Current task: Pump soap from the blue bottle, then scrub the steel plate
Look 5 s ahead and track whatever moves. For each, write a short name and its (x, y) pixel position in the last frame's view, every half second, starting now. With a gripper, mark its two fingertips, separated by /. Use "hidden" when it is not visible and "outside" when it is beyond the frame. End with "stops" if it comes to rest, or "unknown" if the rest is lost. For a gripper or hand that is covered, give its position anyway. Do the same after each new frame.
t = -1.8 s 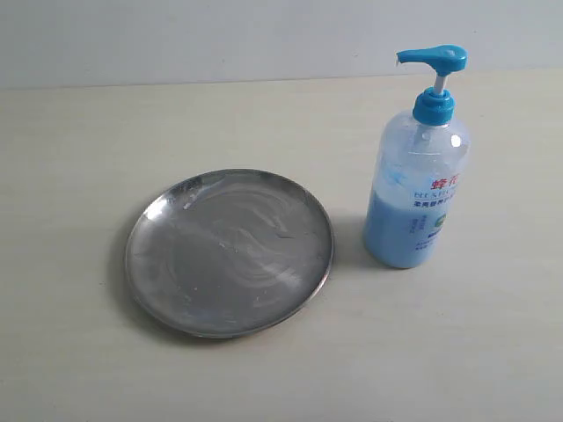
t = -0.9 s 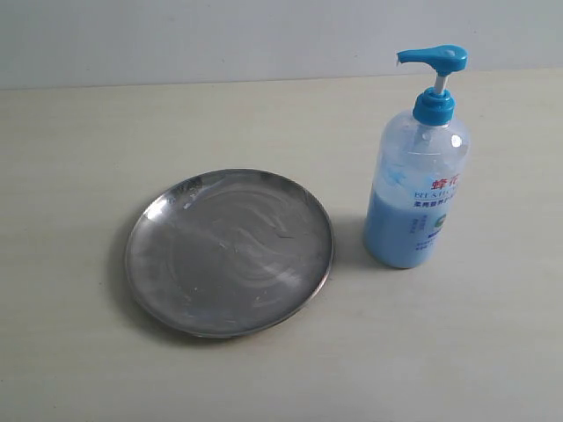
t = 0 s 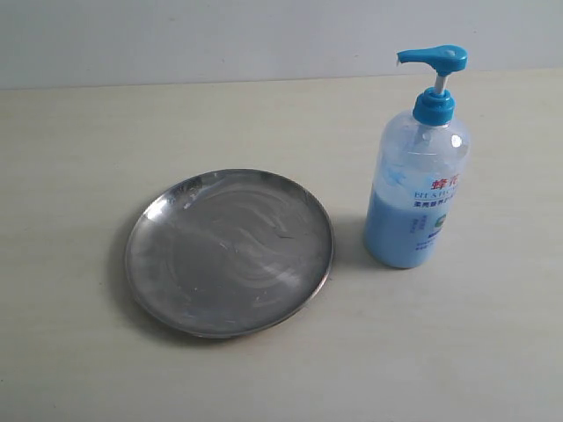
robot's right gripper: outside outside outside outside outside (561, 208)/(561, 208) (497, 262)/(498, 262) (482, 235)/(483, 235) (482, 215)/(511, 207) (432, 231)/(524, 205) (400, 202)/(485, 180)

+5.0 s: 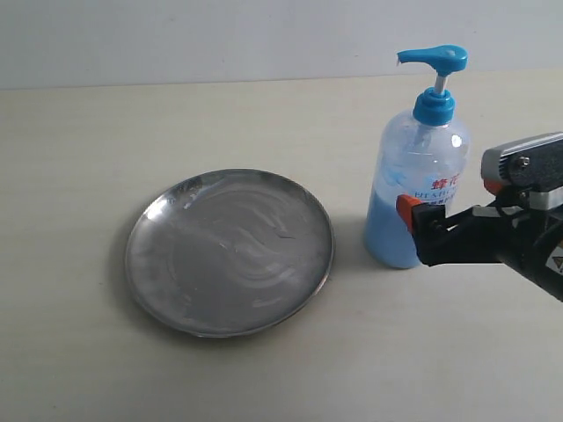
blue soap pump bottle: (416, 174) (416, 170) (414, 166) (412, 164) (407, 162) (397, 165) (375, 171) (369, 174) (363, 176) stops
robot's right gripper: (400, 202)/(485, 180) (386, 208)/(467, 186) (366, 186)/(443, 161) (358, 171)/(434, 149) (362, 172)/(425, 155) (351, 181)/(411, 154) (332, 200)/(383, 154) (323, 209)/(370, 157) (327, 206)/(376, 157) (320, 209)/(372, 160) (326, 207)/(380, 159)

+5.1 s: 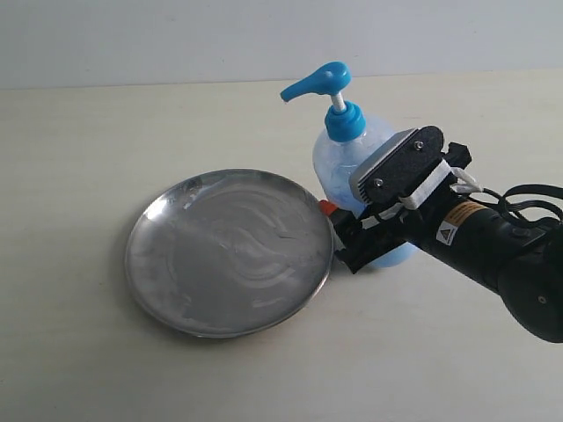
robot's left gripper: outside outside outside outside outside outside (85, 148)/(86, 148) (148, 56)/(148, 55) (256, 44)/(256, 44) (316, 46)/(317, 47) (316, 47)/(317, 47)

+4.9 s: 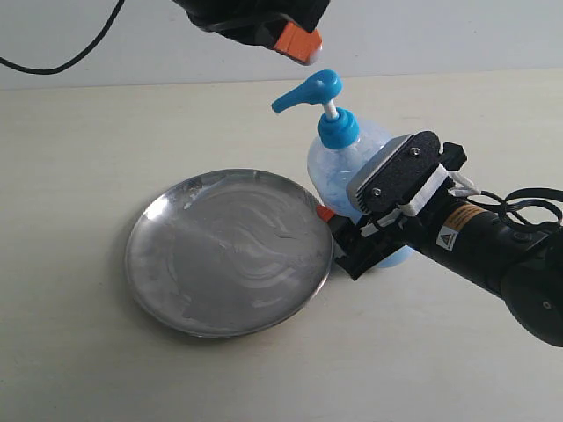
robot's left gripper: (316, 48)/(317, 49) (318, 44)/(319, 44) (323, 66)/(323, 66) (321, 72)/(322, 73) (330, 76)/(330, 77) (321, 76)/(322, 76) (325, 75)/(326, 75) (328, 83)/(329, 83) (330, 95)/(330, 95) (333, 105)/(334, 105) (339, 114)/(339, 114)

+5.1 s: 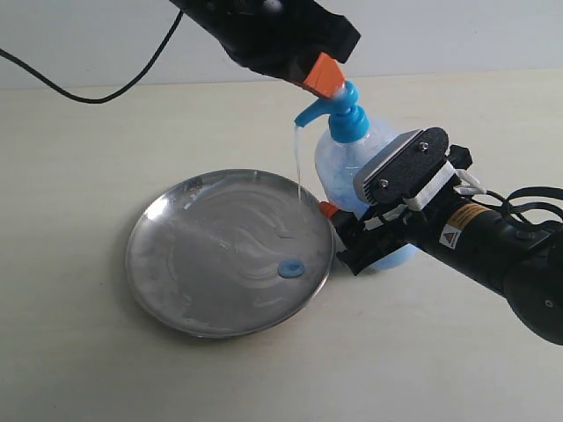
blue soap pump bottle: (363, 179) (355, 181) (347, 182) (353, 179) (361, 177) (376, 176) (420, 165) (453, 183) (464, 179) (467, 180) (469, 182)
robot's left gripper: (339, 116)/(340, 116) (341, 110)/(342, 110) (332, 14)/(333, 14) outside outside outside outside (265, 47)/(266, 47) (263, 56)/(264, 56) stops
robot's right gripper: (320, 208)/(374, 161) (321, 207)/(375, 160) (312, 214)/(363, 163) (314, 212)/(365, 162) (320, 205)/(376, 161) (333, 195)/(394, 162) (368, 182)/(432, 160) (395, 197)/(462, 176) (412, 188)/(482, 172) (407, 191)/(490, 169) (423, 181)/(513, 160)

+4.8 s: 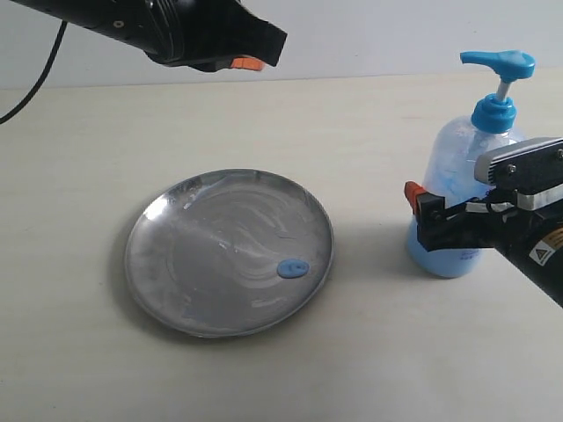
robot's left gripper: (266, 55)/(267, 55) (266, 55)/(267, 55) (260, 81)/(261, 82) (251, 113)/(251, 114) (240, 143)/(241, 144) (227, 193)/(228, 194) (244, 158)/(244, 158) (267, 184)/(268, 184) (275, 246)/(276, 246) (285, 270)/(285, 271) (291, 267)/(291, 268)
robot's right gripper: (408, 189)/(491, 167) (437, 157)/(532, 137) (456, 175)/(553, 164) (489, 174)/outside (561, 247)/outside outside outside outside stops

